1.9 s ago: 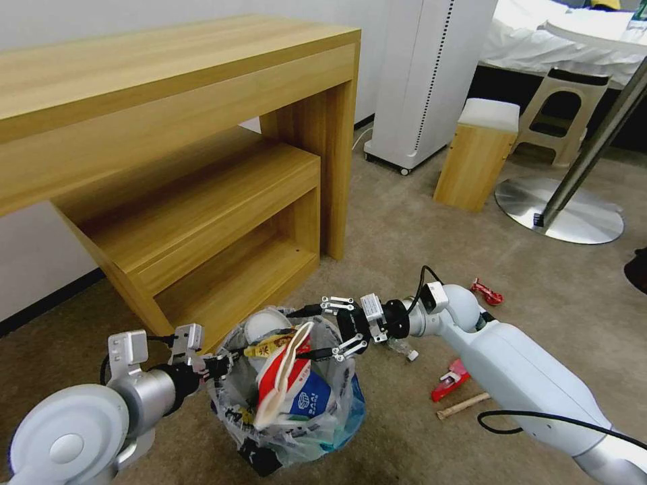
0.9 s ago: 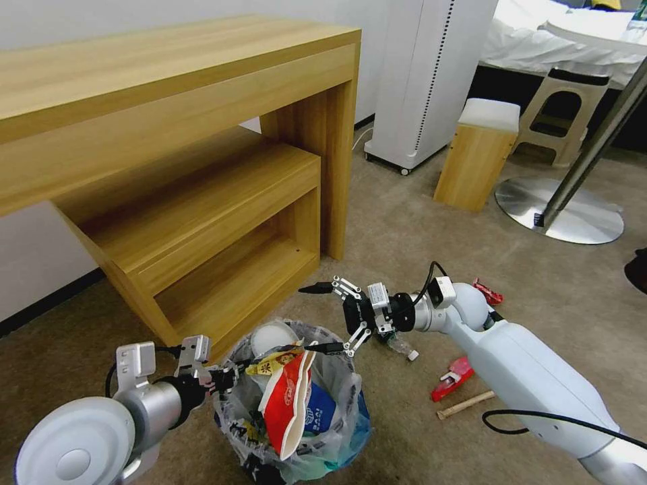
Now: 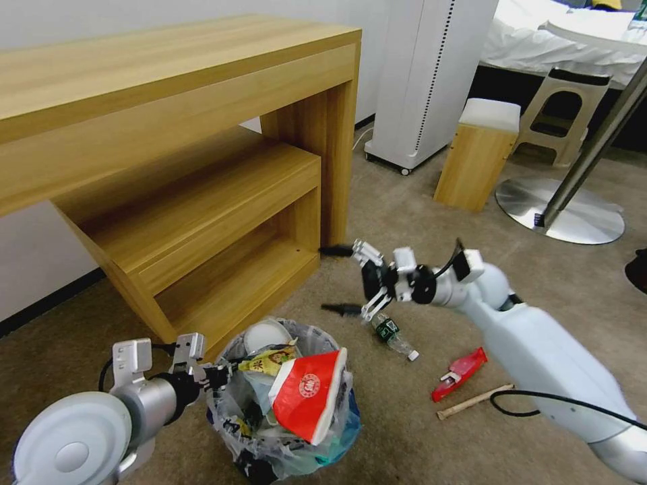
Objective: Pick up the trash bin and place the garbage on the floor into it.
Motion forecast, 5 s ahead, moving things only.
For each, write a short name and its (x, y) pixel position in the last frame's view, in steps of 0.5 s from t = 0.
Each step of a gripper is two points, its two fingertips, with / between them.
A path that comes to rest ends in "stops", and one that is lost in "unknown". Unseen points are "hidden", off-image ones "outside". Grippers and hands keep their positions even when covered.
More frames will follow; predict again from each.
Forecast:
blue trash bin with plastic liner: (284, 399) (271, 391) (268, 389) stops
crushed red paper cup: (307, 394) (298, 385) stops
long brown paper wrapper: (475, 401) (475, 401) (475, 401) (466, 396) (435, 380) (423, 378) (426, 391) (430, 400) stops
long red plastic wrapper: (459, 374) (459, 374) (459, 374) (450, 370) (419, 356) (406, 356) (408, 368) (411, 376) stops
robot's left gripper: (240, 363)/(240, 363) (227, 355)/(228, 355) (226, 353)/(227, 353) stops
robot's right gripper: (323, 250)/(326, 306) (427, 155)/(394, 181) (459, 178)/(424, 208) (452, 185)/(419, 216) (454, 187)/(420, 217) (458, 188)/(425, 217) (457, 192)/(424, 222) (455, 206)/(421, 231) (421, 297)/(402, 331) (426, 337)/(422, 376) (439, 367)/(444, 406)

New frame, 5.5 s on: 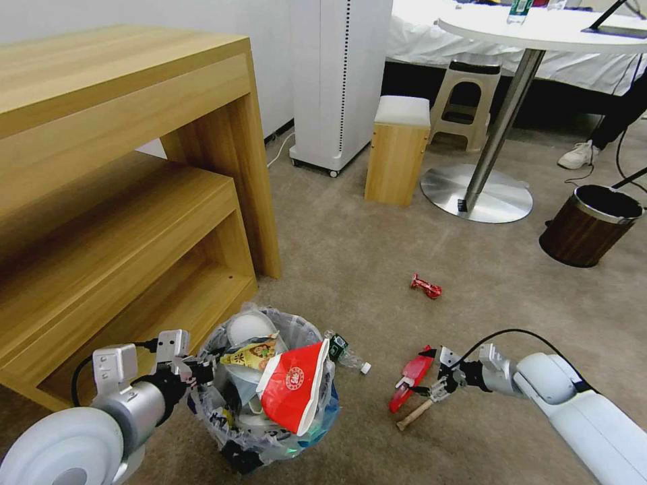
blue trash bin with plastic liner: (264, 389) (262, 385) (261, 382) (260, 379) stops
robot's right gripper: (422, 355)/(411, 387) (449, 368)/(414, 365) (487, 426)/(444, 408) (477, 429)/(438, 406) (450, 416)/(416, 392) (442, 415)/(410, 390) (441, 414)/(414, 395) (440, 414)/(418, 399) (433, 410)/(423, 404) (434, 402)/(434, 402) (434, 402)/(434, 402)

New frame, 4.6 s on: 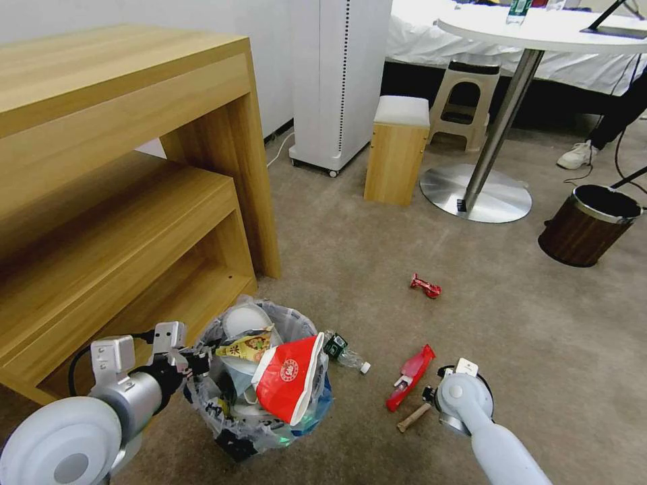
blue trash bin with plastic liner: (259, 378) (258, 377) (257, 376) (257, 376) (257, 377) (258, 380) (259, 383) (264, 385) (268, 388) (283, 402) (291, 407)
crushed red paper cup: (288, 377) (288, 377) (287, 376) (287, 376) (287, 377) (289, 379) (291, 382) (295, 384) (299, 387) (313, 406) (319, 411)
long brown paper wrapper: (431, 403) (431, 403) (431, 403) (431, 403) (431, 403) (431, 404) (436, 385) (446, 336) (456, 287) (425, 216) (390, 234)
robot's left gripper: (217, 344)/(218, 344) (217, 343)/(218, 343) (216, 343)/(216, 343) (216, 342)/(216, 342) (216, 343)/(217, 343) (217, 343)/(218, 343) (217, 344)/(218, 344) (217, 344)/(218, 344) (225, 349)/(226, 349) (242, 363)/(243, 363) (250, 370)/(250, 370)
robot's right gripper: (435, 401)/(435, 401) (433, 404)/(430, 402) (439, 411)/(416, 398) (439, 410)/(418, 398) (432, 410)/(414, 400) (432, 409)/(422, 403) (429, 408)/(429, 408) (432, 406)/(432, 406) (449, 302)/(448, 302) (404, 231)/(404, 231) (369, 270)/(369, 270)

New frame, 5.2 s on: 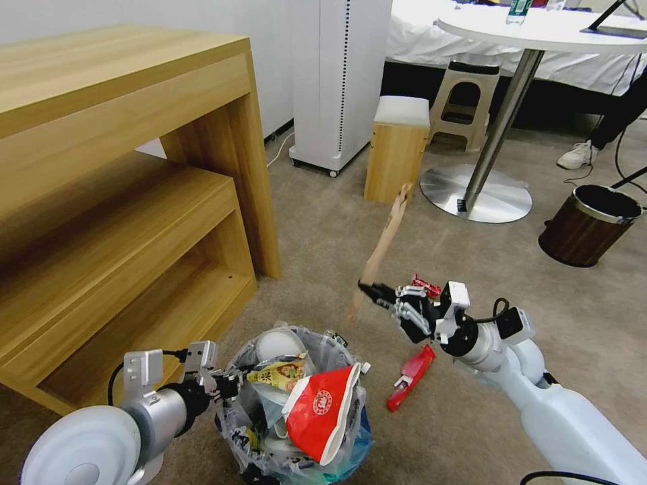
blue trash bin with plastic liner: (293, 408) (303, 409) (309, 410) (311, 410) (309, 408) (289, 402) (269, 394) (266, 391) (268, 394) stops
crushed red paper cup: (320, 411) (329, 412) (335, 413) (336, 414) (335, 414) (318, 404) (300, 392) (297, 390) (299, 393) stops
long brown paper wrapper: (379, 253) (358, 277) (342, 296) (333, 340) (328, 356) (310, 349) (292, 340) (296, 340) (301, 345) stops
robot's left gripper: (251, 370)/(251, 370) (262, 372)/(262, 372) (265, 370)/(266, 370) (268, 369)/(268, 369) (265, 367)/(266, 367) (253, 361)/(253, 361) (223, 351)/(224, 351) (223, 350)/(224, 350) (227, 354)/(227, 354) stops
robot's right gripper: (360, 290)/(360, 290) (342, 319)/(342, 319) (335, 323)/(335, 323) (336, 311)/(336, 332) (344, 302)/(345, 354) (368, 261)/(358, 308) (441, 270)/(404, 266) (453, 337)/(414, 329) (428, 369)/(391, 360) (419, 376)/(384, 367) (424, 375)/(389, 365)

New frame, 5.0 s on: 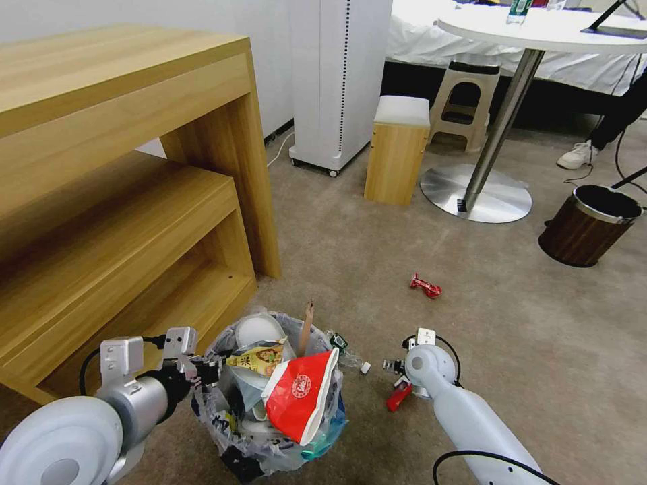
blue trash bin with plastic liner: (270, 395) (269, 394) (268, 394) (268, 393) (268, 393) (267, 392) (266, 391) (267, 393) (275, 402) (291, 410) (299, 412)
crushed red paper cup: (301, 394) (301, 394) (300, 393) (300, 393) (300, 393) (299, 392) (297, 391) (299, 393) (306, 403) (319, 411) (326, 411)
long brown paper wrapper: (302, 346) (302, 345) (302, 345) (302, 345) (302, 345) (302, 344) (300, 344) (302, 345) (309, 352) (322, 359) (330, 361)
long red plastic wrapper: (410, 377) (411, 378) (411, 379) (412, 381) (413, 382) (413, 384) (413, 383) (419, 362) (417, 292) (376, 249) (338, 259)
robot's left gripper: (228, 354)/(229, 354) (228, 354)/(228, 354) (228, 353)/(229, 353) (229, 353)/(229, 353) (228, 354)/(229, 354) (227, 352)/(228, 352) (226, 353)/(227, 353) (227, 353)/(228, 353) (230, 356)/(231, 356) (248, 370)/(249, 370) (256, 372)/(257, 372)
robot's right gripper: (424, 375)/(389, 365) (410, 374)/(394, 370) (408, 373)/(408, 373) (419, 374)/(410, 372) (425, 379)/(396, 373) (419, 383)/(399, 378) (413, 381)/(407, 380) (422, 366)/(420, 366) (427, 319)/(425, 319) (377, 239)/(375, 239) (326, 264)/(325, 267)

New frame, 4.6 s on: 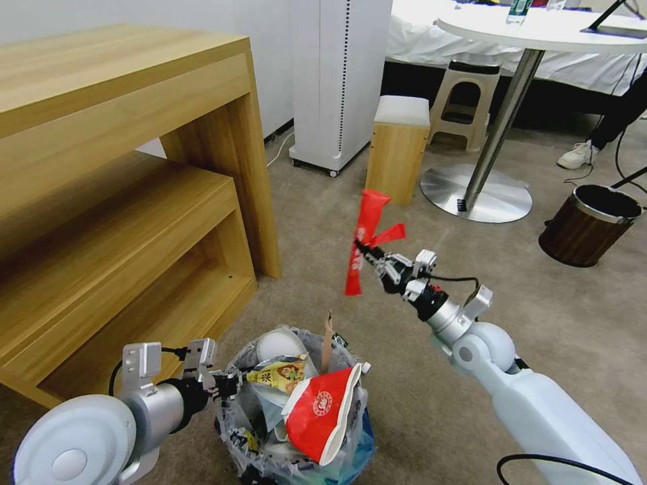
long red plastic wrapper: (366, 241) (331, 264) (325, 264) (319, 265) (312, 288) (309, 306) (312, 305) (315, 293) (307, 300) (293, 321) (281, 347)
robot's right gripper: (359, 242)/(358, 244) (320, 266)/(319, 269) (310, 264)/(310, 267) (306, 277)/(306, 281) (302, 291)/(302, 295) (300, 317)/(300, 317) (306, 311)/(306, 311) (315, 284)/(315, 284) (292, 320)/(292, 320) (291, 308)/(291, 333) (298, 293)/(298, 349)

